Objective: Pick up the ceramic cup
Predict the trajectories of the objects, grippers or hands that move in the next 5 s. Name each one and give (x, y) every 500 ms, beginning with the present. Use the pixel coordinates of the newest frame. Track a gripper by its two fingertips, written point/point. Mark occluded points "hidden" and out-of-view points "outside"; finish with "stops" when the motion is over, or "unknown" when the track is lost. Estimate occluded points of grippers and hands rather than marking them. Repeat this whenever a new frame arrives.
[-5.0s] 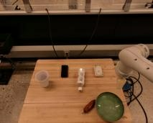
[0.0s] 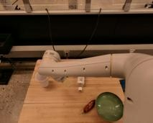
robot's right gripper: (69, 86)/(57, 76) (65, 88)/(52, 79) (65, 90)/(50, 81) (64, 91)/(49, 83) (62, 92)/(47, 85) (62, 93)/(47, 86) (62, 93)/(46, 87) (59, 90)/(42, 84) (57, 87)/(41, 81) (56, 85)/(41, 79) (55, 85)/(40, 79)

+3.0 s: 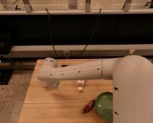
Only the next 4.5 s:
robot's right gripper: (62, 93)/(46, 87) (59, 90)/(42, 84) (57, 87)/(41, 81) (56, 85)/(41, 79) (55, 85)/(40, 79) (53, 85)/(43, 81) (48, 84)/(47, 84) (49, 82)/(47, 81) (49, 81)/(47, 80) (49, 81)/(47, 80)

